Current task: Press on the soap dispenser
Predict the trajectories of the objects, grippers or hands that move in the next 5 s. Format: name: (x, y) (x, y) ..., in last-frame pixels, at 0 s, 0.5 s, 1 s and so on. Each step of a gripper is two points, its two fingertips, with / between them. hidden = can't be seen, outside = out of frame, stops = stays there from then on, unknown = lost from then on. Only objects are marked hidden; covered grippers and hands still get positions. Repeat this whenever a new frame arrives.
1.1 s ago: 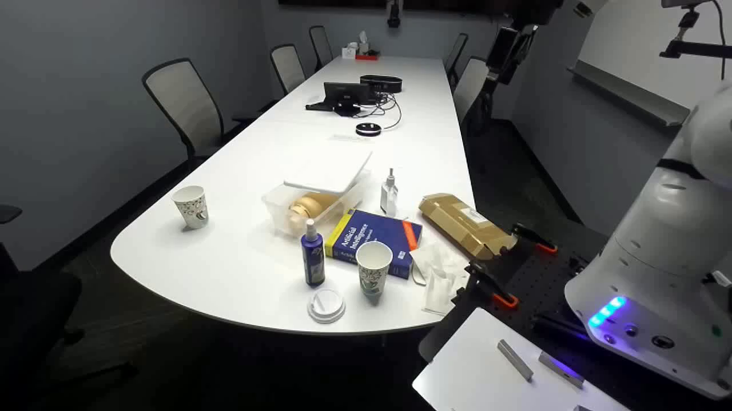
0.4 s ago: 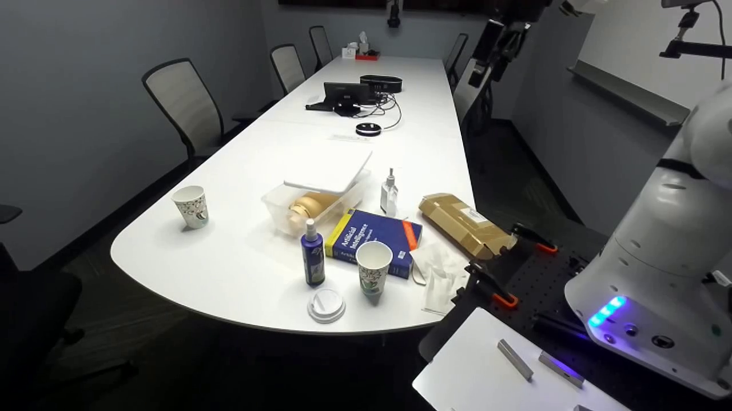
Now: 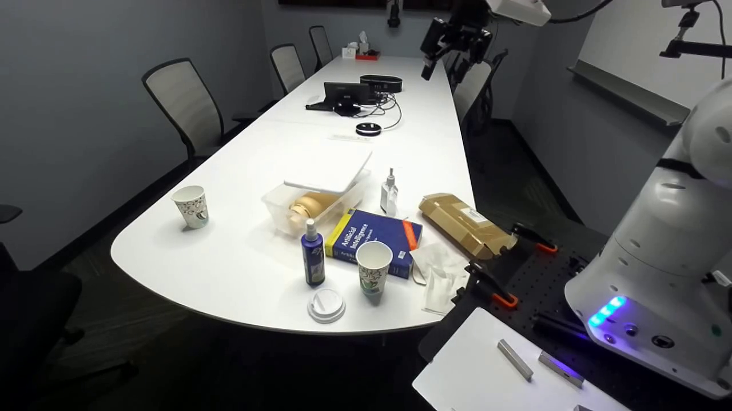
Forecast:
gripper: (454, 81)/(425, 78) (417, 97)/(383, 91) (404, 116)/(372, 107) (406, 134)/(377, 123) (403, 143)/(382, 135) (394, 144)/(389, 142) (389, 151)/(389, 150) (392, 156)/(392, 156) (391, 159)/(391, 159) (393, 160)/(392, 160) (394, 165)/(394, 165)

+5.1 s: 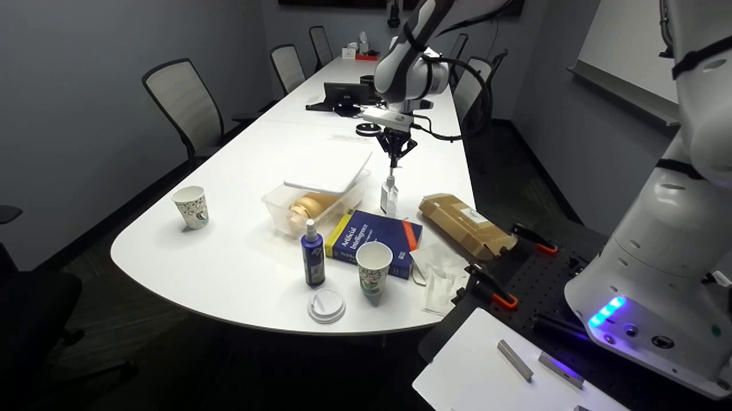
gripper: (394, 165)/(394, 165) (394, 166)/(394, 166) (394, 167)/(394, 167) (394, 170)/(393, 170) (394, 171)/(394, 171) (393, 172)/(393, 172) (393, 171)/(393, 171) (391, 169)/(391, 169) (389, 164)/(389, 164) (388, 148)/(384, 146) (394, 132)/(374, 126)

